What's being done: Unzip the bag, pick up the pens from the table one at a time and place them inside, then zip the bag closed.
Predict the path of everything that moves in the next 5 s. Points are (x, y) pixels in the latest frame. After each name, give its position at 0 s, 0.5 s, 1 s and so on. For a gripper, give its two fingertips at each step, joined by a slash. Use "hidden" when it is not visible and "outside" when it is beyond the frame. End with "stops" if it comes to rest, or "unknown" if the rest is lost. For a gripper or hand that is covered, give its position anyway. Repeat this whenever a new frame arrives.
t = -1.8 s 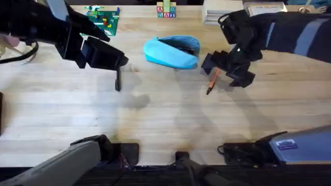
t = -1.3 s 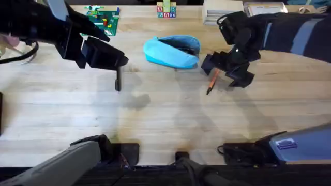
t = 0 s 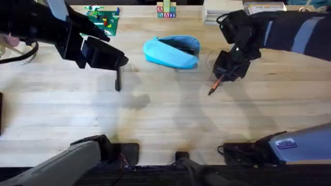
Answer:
orange pen: (218, 82) (223, 61) (229, 42) (222, 34) (207, 36) (194, 41) (181, 46) (179, 49) (180, 51) stops
robot's right gripper: (222, 77)/(222, 77) (224, 51)/(224, 51) (234, 31)/(234, 31) (220, 28)/(220, 28) (193, 27)/(193, 27) (178, 40)/(178, 40) (175, 47)/(175, 47) (174, 56)/(175, 38) (174, 58)/(176, 35) (174, 46)/(181, 21) (192, 47)/(210, 24)

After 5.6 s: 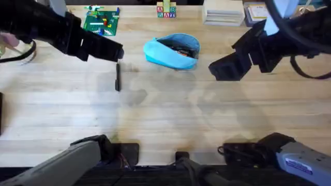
black pen: (118, 76) (118, 76) (118, 76) (118, 76) (118, 76) (118, 76) (116, 78) (110, 69) (101, 58) (116, 27) (163, 15)
robot's left gripper: (99, 41)/(122, 52) (80, 53)/(109, 47) (95, 62)/(119, 56) (107, 72)/(129, 68) (109, 74)/(130, 71) (113, 74)/(127, 73) (118, 74)/(118, 74) (114, 68)/(114, 68) (104, 51)/(104, 51) (119, 23)/(120, 23) (167, 13)/(167, 13)

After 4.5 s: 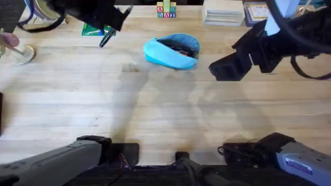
black pen: (116, 27) (163, 15) (176, 24) (181, 32) (181, 41) (181, 43) hidden hidden (183, 50) stops
robot's left gripper: (119, 23)/(120, 23) (167, 13)/(167, 13) (181, 22)/(181, 22) (186, 32)/(186, 32) (183, 41)/(183, 41) (183, 42)/(183, 42) (180, 39)/(185, 45) (177, 36)/(189, 50) (177, 16)/(192, 32) (173, 3)/(192, 19) (170, 9)/(190, 24)

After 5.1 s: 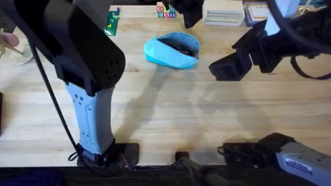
robot's left gripper: (171, 8)/(190, 23) (144, 3)/(168, 19) (127, 28)/(151, 41) (105, 41)/(130, 53) (104, 34)/(123, 51) (100, 32)/(118, 50) stops
robot's right gripper: (210, 64)/(232, 45) (210, 64)/(232, 45) (210, 64)/(232, 45) (210, 64)/(232, 45) (210, 64)/(232, 45) (210, 64)/(232, 45) (210, 64)/(232, 45) (205, 48)/(230, 31) (200, 28)/(227, 15) (172, 32)/(198, 15) (162, 30)/(187, 13)

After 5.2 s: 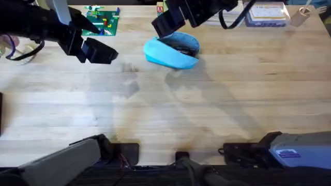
robot's right gripper: (162, 27)/(188, 11) (155, 23)/(184, 6) (147, 21)/(175, 7) (142, 19)/(169, 6) (139, 21)/(164, 9) (142, 24)/(166, 13) (143, 31)/(166, 20) (142, 31)/(164, 20) (142, 37)/(163, 27) (143, 36)/(163, 27) (144, 41)/(163, 33)

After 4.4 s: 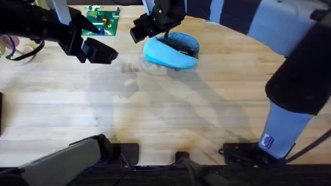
robot's right gripper: (143, 36)/(163, 26) (144, 39)/(163, 31) (146, 40)/(162, 34) (149, 39)/(157, 36) (153, 37)/(156, 36) (152, 39)/(161, 36) (149, 28)/(165, 21) (147, 32)/(171, 21) (144, 30)/(168, 19) (141, 28)/(165, 18) (141, 35)/(164, 26)

